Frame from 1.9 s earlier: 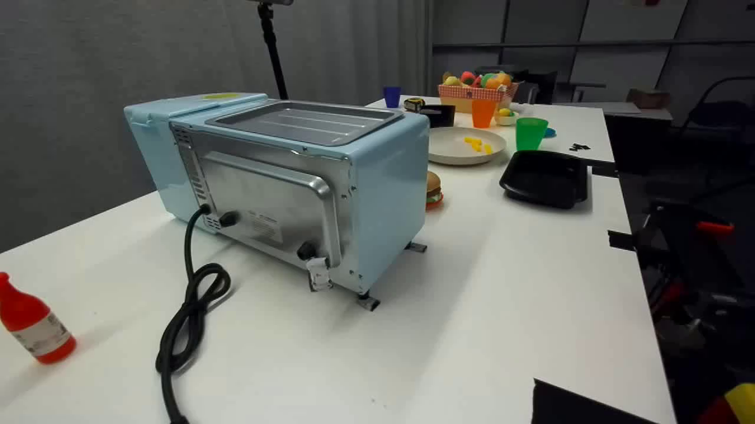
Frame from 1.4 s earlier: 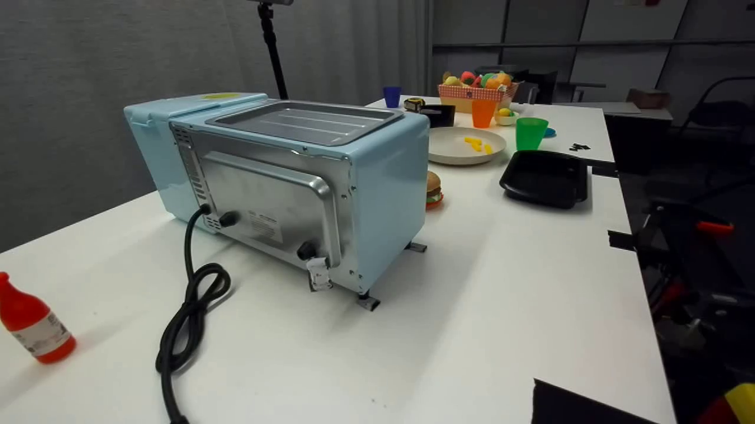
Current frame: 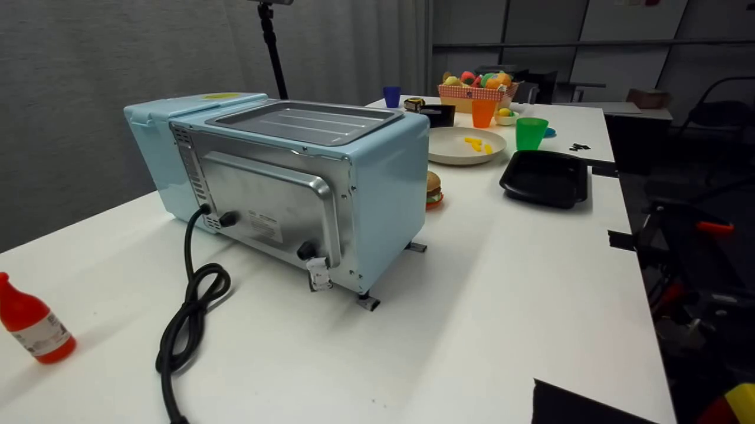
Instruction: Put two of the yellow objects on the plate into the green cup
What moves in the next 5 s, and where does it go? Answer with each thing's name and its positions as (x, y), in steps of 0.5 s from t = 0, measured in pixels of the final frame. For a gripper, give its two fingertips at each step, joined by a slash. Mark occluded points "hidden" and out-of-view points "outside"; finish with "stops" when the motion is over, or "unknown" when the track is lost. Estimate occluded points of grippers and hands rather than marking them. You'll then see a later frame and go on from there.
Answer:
gripper: outside outside (441, 3)/(414, 19) (426, 29)/(397, 47) (420, 33)/(391, 53) (420, 33)/(391, 53) (439, 38)/(411, 59) (462, 59)/(434, 77) (464, 96)/(434, 109) (470, 107)/(440, 120) (479, 105)/(449, 118)

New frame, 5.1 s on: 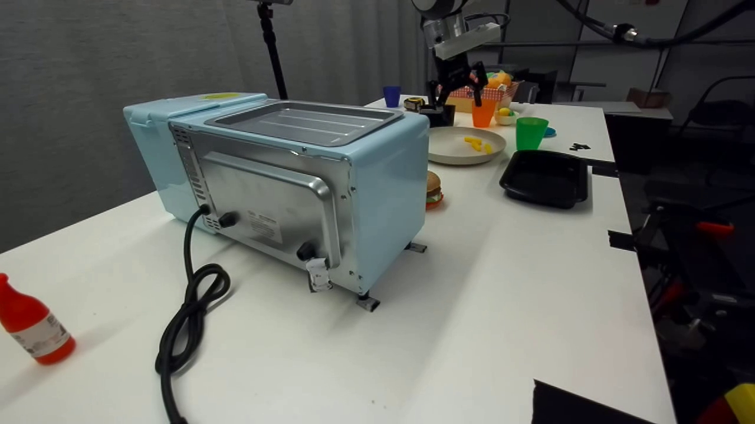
gripper: (479, 105)/(449, 118) (480, 107)/(450, 120) (488, 116)/(458, 130) (493, 127)/(463, 138) (489, 139)/(458, 147) (492, 141)/(461, 149) (496, 142)/(464, 149) (494, 142)/(463, 147) (500, 144)/(468, 148) (492, 147)/(473, 150) (488, 147)/(478, 149)

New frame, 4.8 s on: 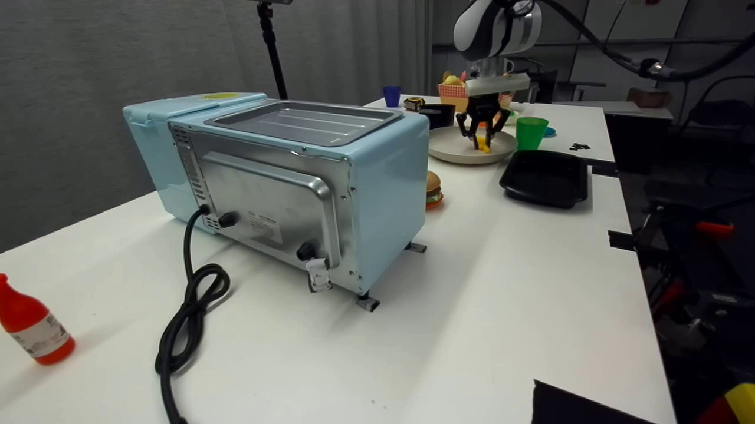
yellow toy fry: (481, 145) (481, 145) (490, 126) (509, 111) (527, 108) (541, 114) (536, 119) hidden hidden hidden hidden
yellow toy fry: (486, 148) (486, 147) (493, 128) (513, 112) (532, 110) (545, 115) (540, 119) hidden hidden hidden hidden
gripper: (488, 147)/(478, 148) (488, 146)/(478, 147) (494, 127)/(485, 129) (514, 109)/(505, 112) (531, 107)/(522, 112) (543, 113)/(535, 118) (538, 116)/(529, 121) (543, 108)/(521, 122) (543, 100)/(517, 116) (528, 76)/(501, 89) (517, 57)/(489, 66)

